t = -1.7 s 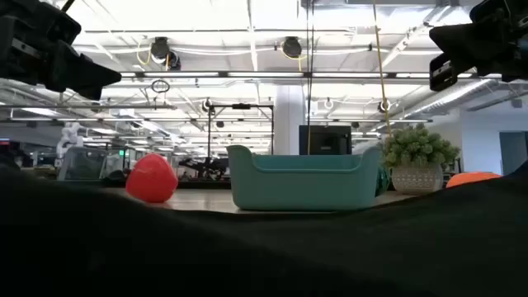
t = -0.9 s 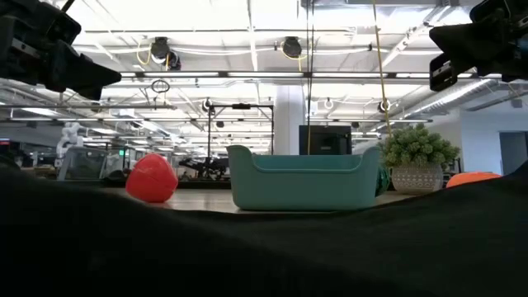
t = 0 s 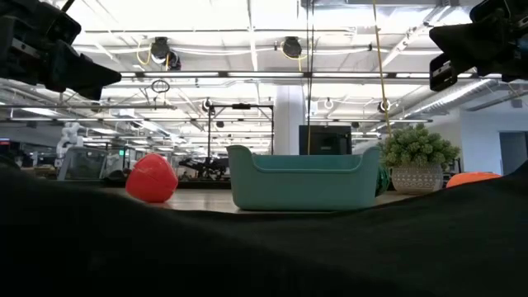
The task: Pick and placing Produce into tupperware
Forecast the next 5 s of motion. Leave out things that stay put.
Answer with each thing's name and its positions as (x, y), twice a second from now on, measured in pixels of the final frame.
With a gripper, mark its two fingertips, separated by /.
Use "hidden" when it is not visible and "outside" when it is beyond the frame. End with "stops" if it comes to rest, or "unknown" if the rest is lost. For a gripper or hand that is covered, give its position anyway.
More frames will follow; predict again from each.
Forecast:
robot's left gripper: (119, 78)/(117, 77) (119, 78)/(117, 77) (119, 78)/(117, 77) (119, 78)/(117, 77) (119, 78)/(117, 77) (121, 75)/(118, 74) (123, 60)/(121, 59) (124, 39)/(122, 37) (126, 43)/(124, 41) (136, 39)/(135, 37) (164, 8)/(163, 5)

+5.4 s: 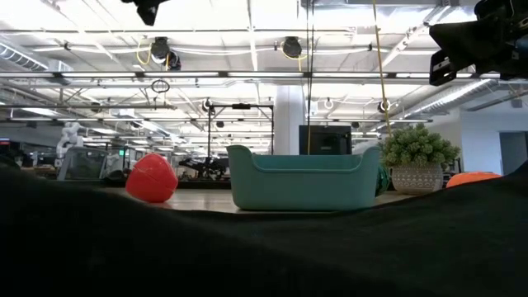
robot's left gripper: outside outside outside (196, 2)/outside (205, 18)/(204, 16) (191, 34)/(191, 32) (187, 35)/(187, 33) (190, 41)/(187, 27) (180, 63)/(172, 37) (175, 113)/(165, 93) (172, 139)/(169, 119)

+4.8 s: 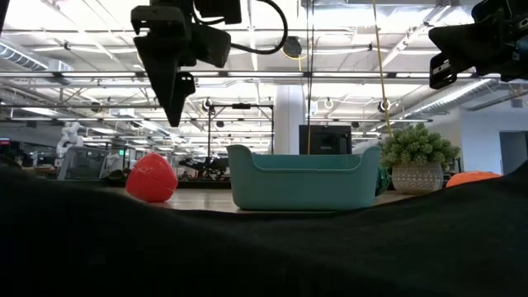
robot's left gripper: (177, 128)/(168, 110) (169, 150)/(163, 134) (181, 148)/(170, 136) (182, 146)/(163, 140) (167, 159)/(154, 151) (163, 175)/(149, 171) (166, 184)/(151, 183) (169, 184)/(155, 182) (169, 183)/(156, 182) (168, 183)/(157, 182) (163, 176)/(149, 175)

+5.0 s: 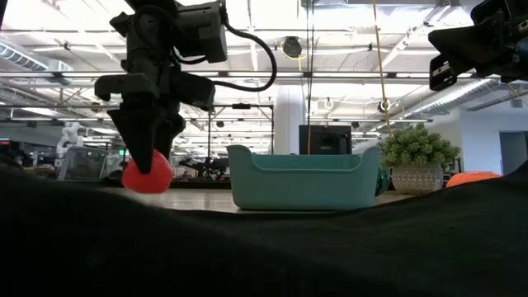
red toy strawberry: (148, 171) (169, 133) (190, 95) (211, 58) (239, 61) (266, 65) (291, 77) (282, 111) (290, 111) (296, 120) (295, 138)
robot's left gripper: (163, 176)/(149, 175) (187, 128)/(173, 120) (208, 71)/(201, 58) (218, 66)/(214, 53) (236, 62)/(234, 48) (274, 62)/(275, 44) (301, 82)/(289, 75) (302, 108)/(270, 114) (308, 102)/(268, 110) (315, 117)/(276, 127) (316, 133)/(274, 144)

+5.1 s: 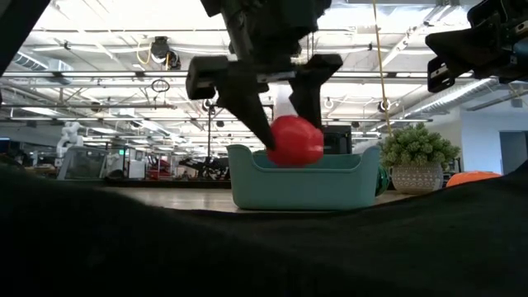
red toy strawberry: (295, 141) (287, 166) (283, 168) (283, 172) (280, 175) (275, 174) (279, 174) (285, 175) stops
teal plastic container: (304, 180) (304, 180) (304, 180) (304, 180) (304, 180) (293, 179) stops
robot's left gripper: (317, 137)/(275, 148) (310, 163)/(268, 172) (305, 169)/(263, 176) (305, 171)/(266, 176) (305, 178)/(266, 184) (304, 182)/(261, 187) (307, 177)/(263, 186) (313, 115)/(281, 120) (285, 131)/(283, 132) (267, 153)/(267, 153) (261, 165)/(261, 165)

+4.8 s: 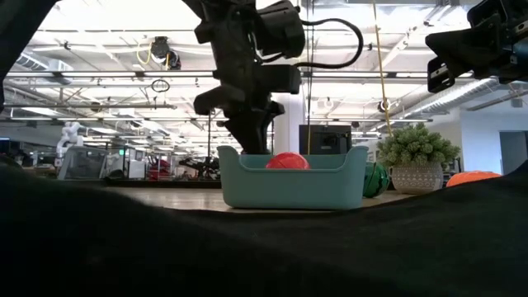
red toy strawberry: (287, 176) (288, 176) (296, 176) (300, 176) stops
robot's left gripper: (263, 165)/(263, 165) (259, 165)/(259, 165) (261, 162)/(261, 162) (275, 144)/(275, 144) (280, 43)/(280, 43) outside outside (184, 16)/(184, 16) (157, 16)/(157, 16) (145, 43)/(145, 43) (140, 64)/(140, 64)

